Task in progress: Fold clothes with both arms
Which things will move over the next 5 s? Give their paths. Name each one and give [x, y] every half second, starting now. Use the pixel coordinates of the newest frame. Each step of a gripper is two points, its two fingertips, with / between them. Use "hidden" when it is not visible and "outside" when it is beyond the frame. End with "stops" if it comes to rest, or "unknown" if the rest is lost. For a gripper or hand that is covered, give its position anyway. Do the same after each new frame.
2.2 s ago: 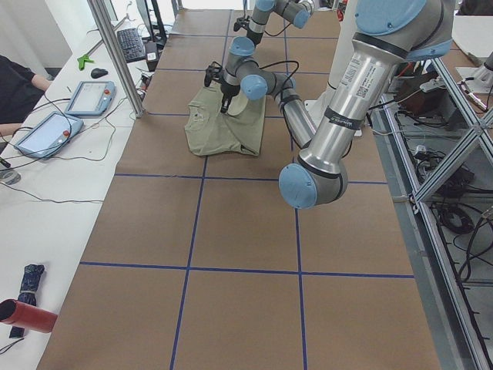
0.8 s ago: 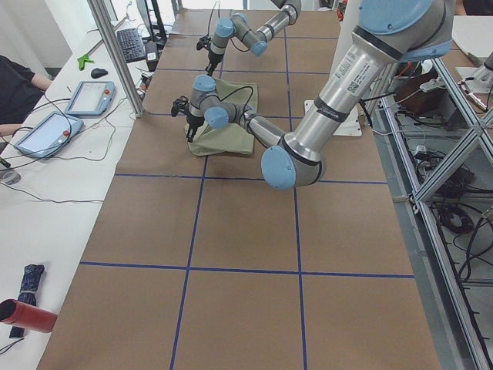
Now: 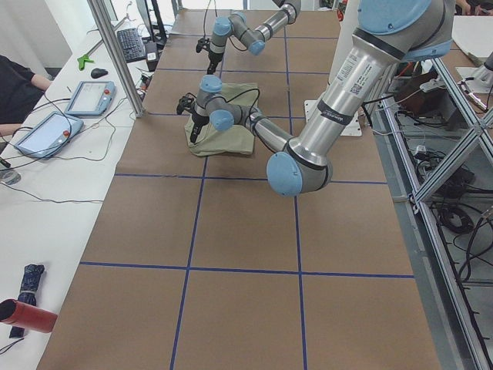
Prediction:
olive green shirt: [222, 119] [222, 119] [222, 119] [222, 119] [221, 120] [220, 123] [218, 126] [209, 133] [201, 139] stops
robot's left gripper: [194, 142]/[198, 133] [225, 146]/[231, 131] [242, 155]/[246, 140] [243, 157]/[246, 146] [245, 153]/[246, 152] [246, 151]/[246, 150] [214, 165]/[214, 165] [166, 170]/[166, 170] [144, 163]/[147, 162] [156, 165]/[169, 153] [166, 164]/[179, 151]
robot's right gripper: [210, 79]/[213, 73] [212, 77]/[216, 67] [212, 77]/[216, 67] [212, 77]/[216, 67] [212, 77]/[216, 67] [212, 77]/[216, 67] [212, 77]/[217, 68] [213, 78]/[217, 68] [214, 80]/[218, 70] [213, 94]/[218, 85] [215, 108]/[220, 101]

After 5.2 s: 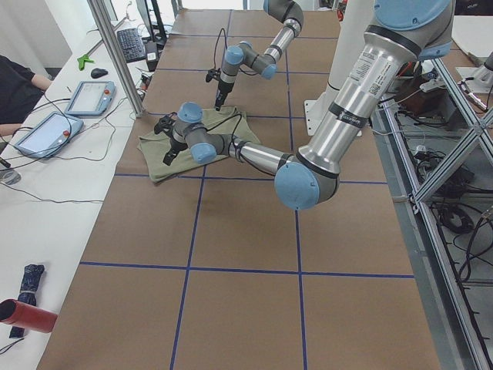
olive green shirt: [200, 142] [201, 140] [203, 139] [208, 135] [223, 124] [230, 119] stops
robot's left gripper: [168, 164]/[180, 151] [170, 164]/[182, 150] [171, 165]/[182, 151] [171, 165]/[182, 151] [171, 165]/[183, 152] [172, 165]/[183, 151] [173, 163]/[184, 149] [185, 156]/[195, 141] stops
robot's right gripper: [217, 110]/[221, 104] [220, 112]/[223, 107] [222, 110]/[222, 110] [237, 100]/[237, 100] [261, 94]/[261, 94] [267, 94]/[267, 93] [255, 97]/[257, 88] [246, 111]/[246, 98] [246, 113]/[245, 103] stops

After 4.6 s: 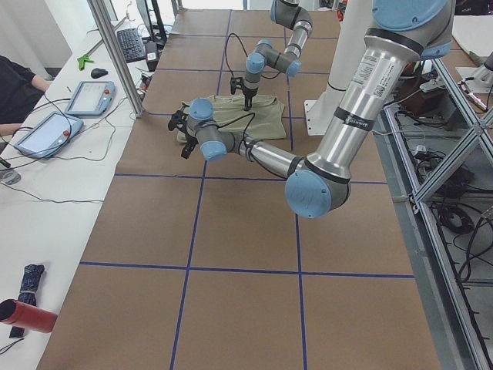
robot's right gripper: [246, 111]/[246, 105] [247, 109]/[246, 104] [247, 108]/[247, 102] [248, 108]/[248, 102] [249, 108]/[249, 102] [250, 108]/[250, 103] [250, 105]/[250, 105] [251, 97]/[251, 97] [252, 93]/[252, 91] [254, 98]/[252, 87] [242, 96]/[241, 84]

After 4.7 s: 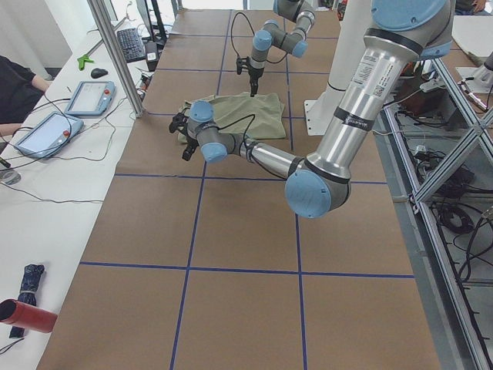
robot's left gripper: [188, 158]/[198, 143] [188, 158]/[198, 143] [188, 158]/[198, 143] [188, 159]/[198, 143] [188, 159]/[198, 143] [191, 153]/[200, 137] [228, 140]/[232, 122] [263, 141]/[262, 123] [280, 138]/[274, 122] [282, 137]/[277, 122] [284, 137]/[278, 122]
robot's right gripper: [252, 97]/[251, 84] [230, 97]/[230, 85] [217, 104]/[217, 92] [216, 102]/[215, 89] [215, 94]/[213, 80] [215, 86]/[213, 73] [235, 84]/[236, 75] [257, 88]/[260, 81] stops

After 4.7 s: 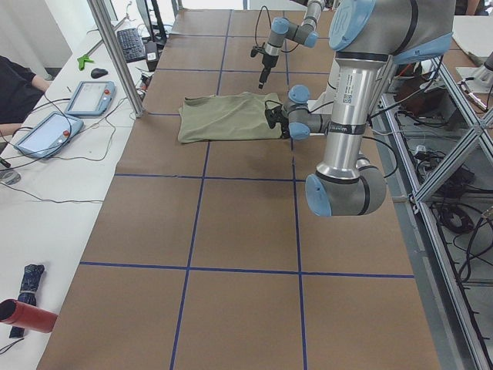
robot's left gripper: [281, 137]/[276, 122] [285, 137]/[280, 122] [285, 136]/[281, 125] [284, 137]/[279, 126] [283, 137]/[279, 127] [282, 133]/[282, 132] [282, 130]/[282, 129] [282, 126]/[281, 126] [282, 126]/[281, 126] [282, 126]/[282, 126] [285, 118]/[285, 117]
robot's right gripper: [260, 89]/[264, 82] [260, 89]/[264, 82] [260, 89]/[264, 83] [261, 89]/[264, 83] [261, 90]/[265, 83] [263, 92]/[268, 86] [269, 96]/[276, 91] [270, 100]/[277, 95] [270, 102]/[275, 98] [271, 101]/[272, 100] [273, 92]/[274, 91]

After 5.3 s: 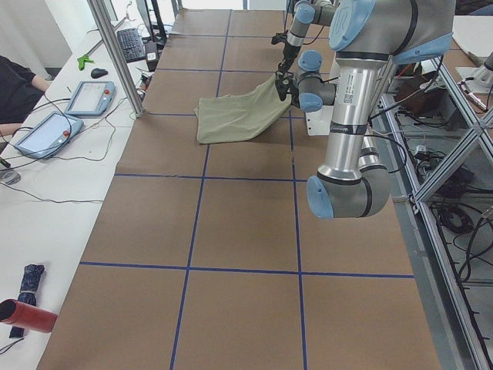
robot's left gripper: [292, 104]/[292, 104] [283, 96]/[283, 95] [243, 112]/[243, 111] [231, 126]/[232, 125] [225, 127]/[225, 127] [221, 132]/[222, 125] [210, 134]/[216, 120] [210, 136]/[215, 122] stops
robot's right gripper: [280, 79]/[280, 79] [277, 71]/[278, 70] [246, 82]/[247, 82] [225, 97]/[226, 96] [220, 96]/[221, 96] [215, 101]/[217, 98] [213, 100]/[219, 91] [223, 110]/[228, 99] [216, 105]/[220, 94] [200, 92]/[205, 81] [198, 73]/[201, 63]

